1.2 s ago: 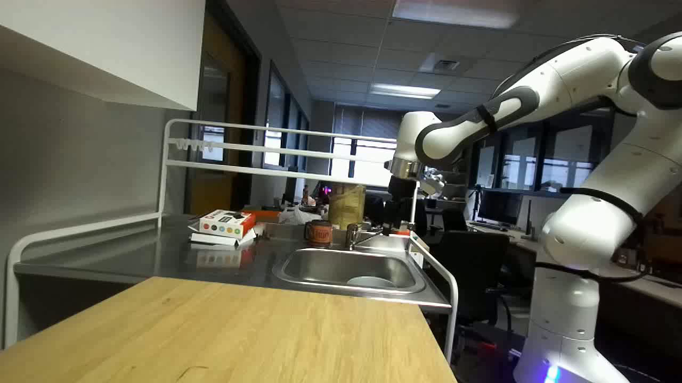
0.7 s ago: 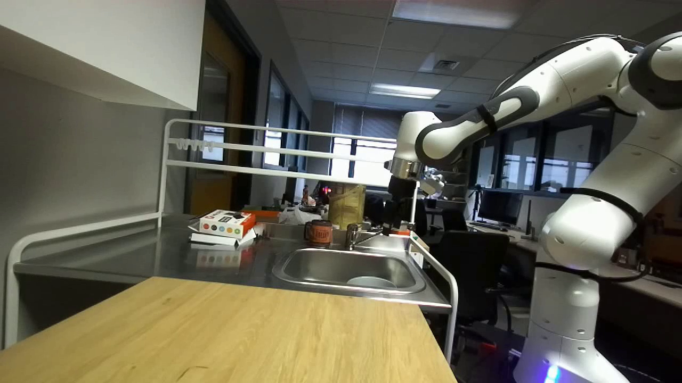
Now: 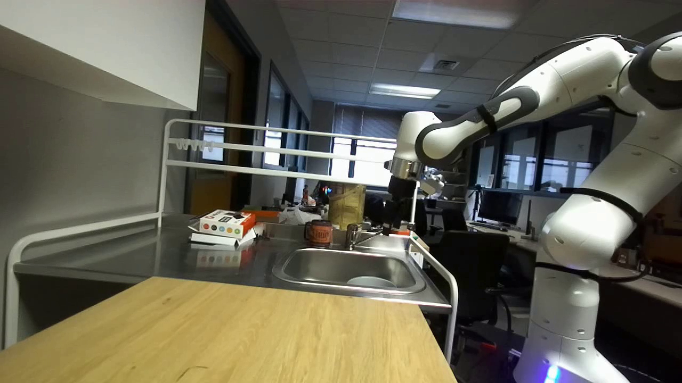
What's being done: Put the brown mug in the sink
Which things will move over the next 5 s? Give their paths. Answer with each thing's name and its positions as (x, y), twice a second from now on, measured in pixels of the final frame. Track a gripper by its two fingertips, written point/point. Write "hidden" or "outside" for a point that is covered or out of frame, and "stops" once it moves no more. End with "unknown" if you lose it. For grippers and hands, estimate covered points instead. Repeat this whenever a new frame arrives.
gripper: (395, 227)/(386, 233) (390, 222)/(378, 228) (368, 209)/(355, 214) (341, 215)/(329, 220) (330, 208)/(318, 214) (327, 203)/(315, 209) (323, 216)/(312, 222) (323, 224)/(312, 229) (321, 232)/(314, 235) stops

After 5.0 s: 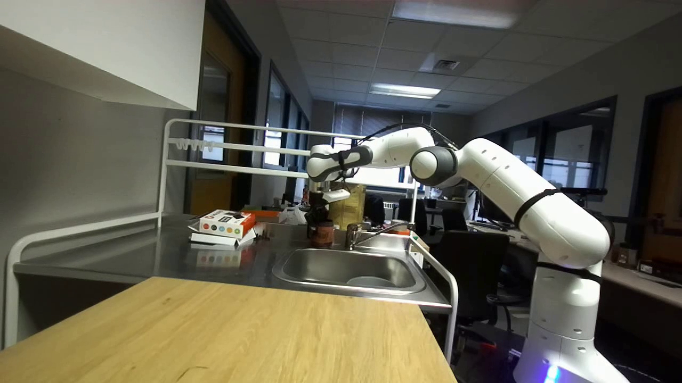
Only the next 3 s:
brown mug: (322, 233) (322, 240) (322, 248) (323, 258) (324, 268) (325, 278) (324, 283)
gripper: (317, 233)/(315, 234) (312, 236)/(310, 236) (317, 245)/(315, 246) (323, 261)/(321, 262) (318, 268)/(317, 268) (319, 281)/(317, 282) (318, 285)/(311, 287)

